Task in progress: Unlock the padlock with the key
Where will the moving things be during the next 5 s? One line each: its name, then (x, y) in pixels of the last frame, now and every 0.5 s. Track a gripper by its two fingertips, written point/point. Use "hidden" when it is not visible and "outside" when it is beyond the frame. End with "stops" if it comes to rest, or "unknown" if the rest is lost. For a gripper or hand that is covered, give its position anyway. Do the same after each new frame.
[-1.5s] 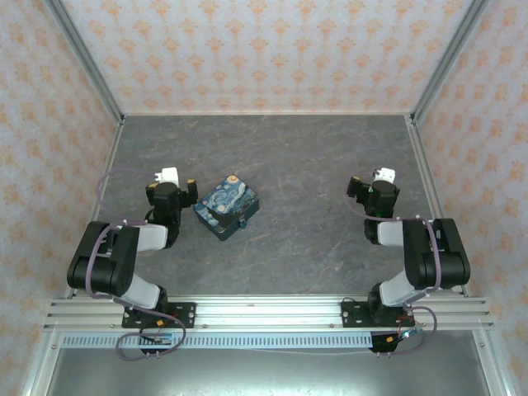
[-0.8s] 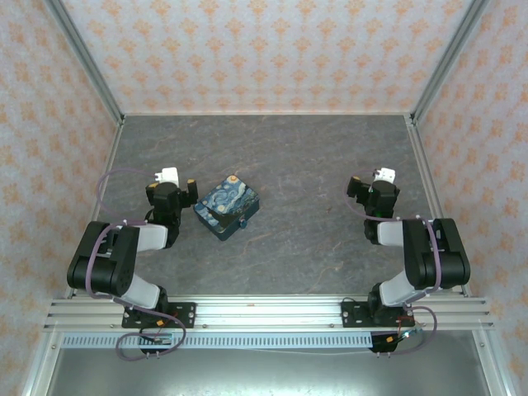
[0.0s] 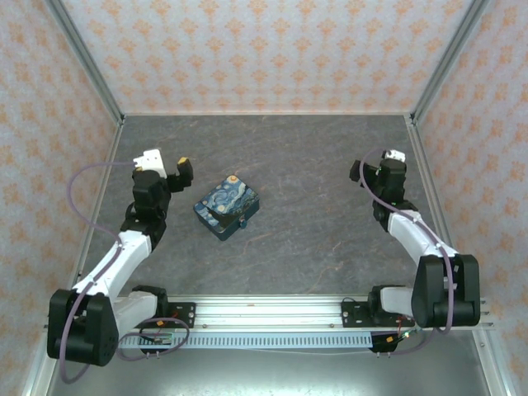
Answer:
robot's left gripper: (151, 166)/(182, 160) (196, 182)/(220, 177) (208, 189)/(231, 184) (208, 188)/(231, 183) (207, 188)/(231, 182) (211, 175)/(232, 167) (230, 164)/(247, 157) (260, 178)/(272, 173) (275, 185)/(282, 182) (278, 184)/(282, 183) (279, 183)/(282, 182)
robot's right gripper: (360, 165)/(388, 175) (327, 207)/(347, 213) (324, 208)/(335, 211) (330, 210)/(332, 211) (331, 209)/(331, 209) (310, 195)/(310, 195) (296, 194)/(296, 194) (285, 197)/(285, 197) (281, 196)/(281, 196) (280, 196)/(280, 196) (279, 192)/(279, 192)

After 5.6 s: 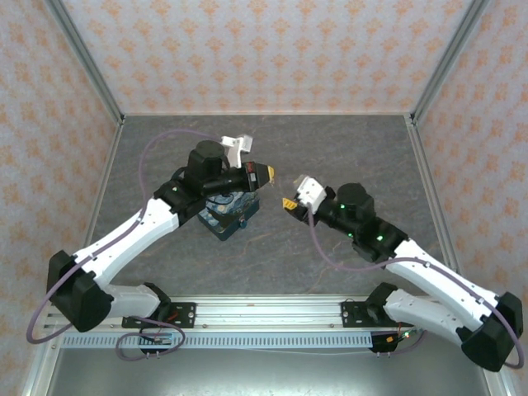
small metal key: (273, 182) (271, 177) (269, 171) (267, 170) (265, 171) (265, 171) (266, 172) (266, 172) (271, 174) (276, 175) (283, 178)
robot's left gripper: (273, 172)/(273, 172) (267, 163)/(268, 163) (267, 159)/(267, 159) (267, 159)/(267, 159) (267, 159)/(267, 159) (267, 160)/(267, 160) (268, 161)/(268, 161) (269, 161)/(269, 161) (269, 161)/(269, 161) (232, 161)/(253, 162) (185, 213)/(209, 198)
robot's right gripper: (285, 198)/(295, 183) (284, 184)/(289, 174) (277, 172)/(276, 166) (269, 172)/(269, 168) (267, 172)/(267, 171) (269, 173)/(269, 171) (268, 174)/(269, 171) (267, 175)/(267, 173) (269, 174)/(269, 174) (279, 180)/(279, 180) (291, 185)/(291, 184)

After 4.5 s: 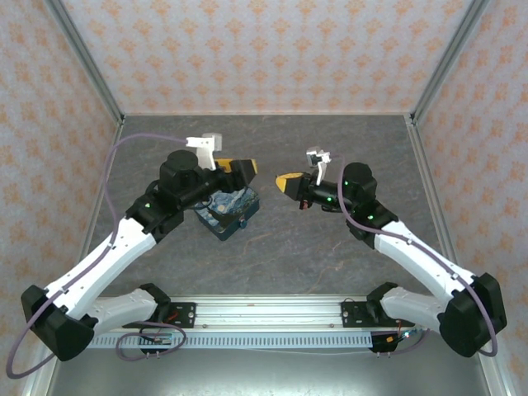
blue Starry Night tin box: (226, 207) (226, 207) (233, 205) (252, 201) (275, 205) (275, 204) (274, 203) (273, 201) stops
small blue padlock: (243, 223) (243, 223) (246, 221) (257, 220) (273, 226) (273, 226) hidden hidden hidden hidden hidden
small metal key: (276, 175) (283, 179) (288, 181) (289, 184) (290, 191) (285, 199) (282, 198) (280, 198) stops
robot's left gripper: (233, 161)/(254, 162) (184, 213)/(208, 198) (198, 214)/(219, 201) (222, 198)/(237, 193) (250, 188)/(266, 191) (237, 179)/(259, 185) (244, 221)/(261, 224) (254, 224)/(270, 226) (255, 219)/(270, 221) (255, 219)/(267, 222) (260, 216)/(270, 218)
robot's right gripper: (279, 180)/(279, 180) (291, 184)/(291, 184) (291, 185)/(291, 185) (291, 189)/(291, 189) (295, 193)/(295, 193) (287, 205)/(287, 205) (284, 200)/(284, 200) (280, 202)/(281, 202) stops

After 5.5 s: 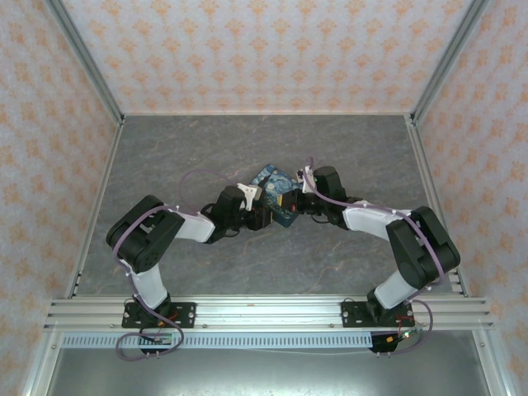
blue Starry Night tin box: (276, 196) (276, 195) (277, 194) (274, 193) (270, 192) (265, 192) stops
small metal key: (277, 196) (276, 196) (275, 197) (276, 201) (278, 208) (279, 214) (277, 214) (275, 213) (274, 213) stops
robot's left gripper: (264, 214)/(271, 216) (264, 214)/(271, 215) (265, 213)/(271, 214) (266, 212)/(270, 213) (270, 200)/(273, 199) (269, 204)/(273, 203) stops
robot's right gripper: (279, 201)/(279, 201) (278, 202)/(278, 202) (278, 201)/(278, 201) (280, 195)/(280, 195) (290, 207)/(290, 207) (285, 222)/(285, 222) (281, 214)/(281, 214) (280, 220)/(280, 220) (278, 218)/(278, 218) (277, 217)/(277, 217) (277, 214)/(277, 214)

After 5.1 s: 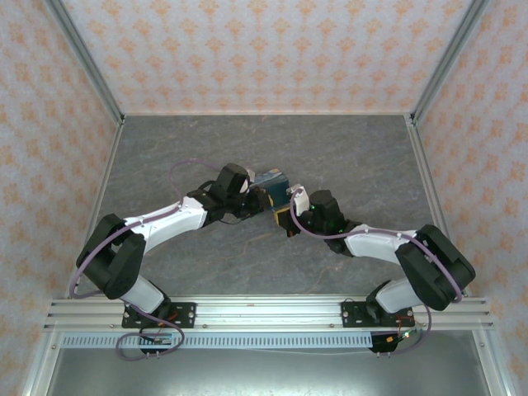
blue Starry Night tin box: (262, 193) (261, 192) (260, 189) (260, 186) stops
robot's left gripper: (268, 206)/(271, 205) (267, 204)/(270, 203) (268, 199)/(271, 197) (268, 205)/(271, 203) (255, 209)/(268, 202) (253, 209)/(262, 201) (257, 206)/(263, 199) (258, 206)/(264, 200) (262, 202)/(264, 200) (260, 202)/(261, 202) (259, 201)/(259, 200)
robot's right gripper: (276, 214)/(277, 214) (274, 211)/(274, 211) (274, 204)/(274, 204) (273, 210)/(273, 210) (273, 214)/(273, 214) (268, 212)/(268, 212) (266, 209)/(266, 209) (266, 210)/(266, 210) (265, 208)/(267, 209) (275, 204)/(282, 204) (278, 220)/(285, 211)

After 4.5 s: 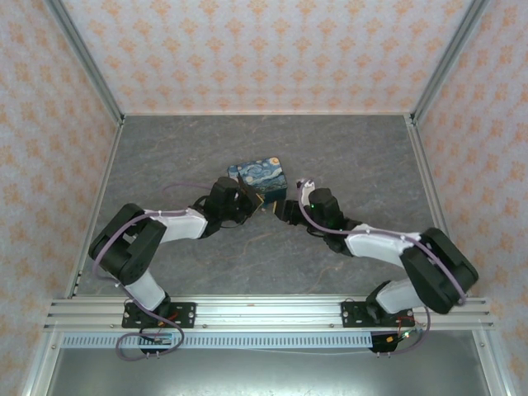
robot's left gripper: (260, 202)/(261, 201) (259, 201)/(259, 200) (260, 205)/(261, 204) (260, 204)/(261, 203) (262, 204)/(263, 203) (262, 203)/(262, 202) (261, 201)/(262, 200) (260, 201)/(261, 199) (257, 209)/(263, 200) (239, 202)/(249, 185) (217, 200)/(230, 182)
robot's right gripper: (275, 204)/(282, 204) (278, 221)/(285, 211) (273, 225)/(278, 213) (267, 218)/(271, 210) (267, 213)/(269, 210) (267, 210)/(268, 208) (267, 207)/(267, 207) (266, 207)/(266, 207) (270, 212)/(270, 212) stops

